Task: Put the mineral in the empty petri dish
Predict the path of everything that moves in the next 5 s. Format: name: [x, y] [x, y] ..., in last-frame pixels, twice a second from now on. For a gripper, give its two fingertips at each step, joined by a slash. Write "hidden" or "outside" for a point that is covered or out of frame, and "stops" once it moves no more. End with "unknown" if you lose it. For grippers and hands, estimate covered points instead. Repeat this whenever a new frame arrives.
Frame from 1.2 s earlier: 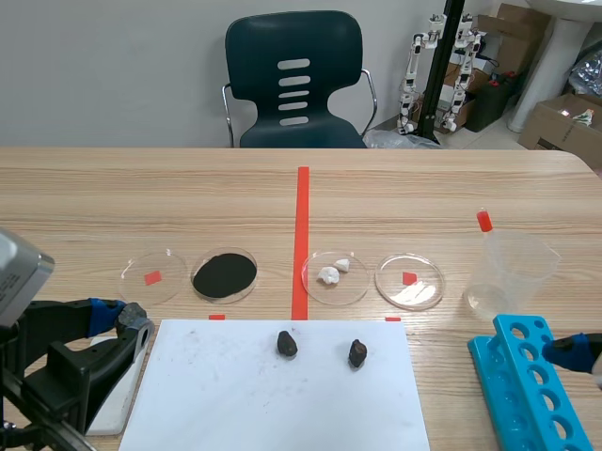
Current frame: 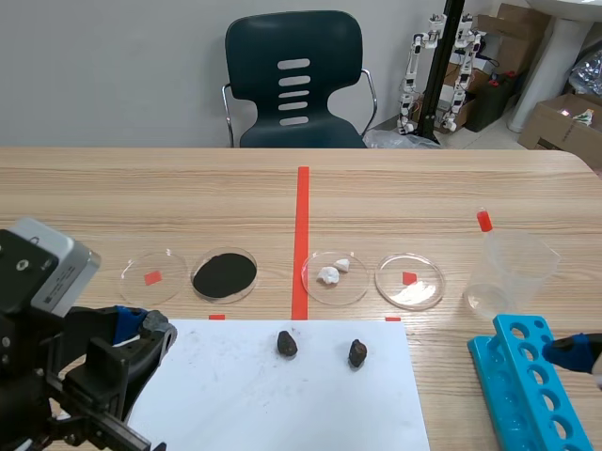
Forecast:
dark gray mineral stone: [154, 323] [166, 324] hidden hidden hidden hidden hidden [150, 270] stops
robot's left gripper: [149, 324]/[163, 331] [147, 323]/[161, 324] [149, 338]/[162, 336] [154, 290]/[167, 287] [145, 260]/[156, 257] [144, 268]/[154, 264] [143, 269]/[155, 266] [122, 265]/[182, 246] [117, 251]/[179, 233] stops

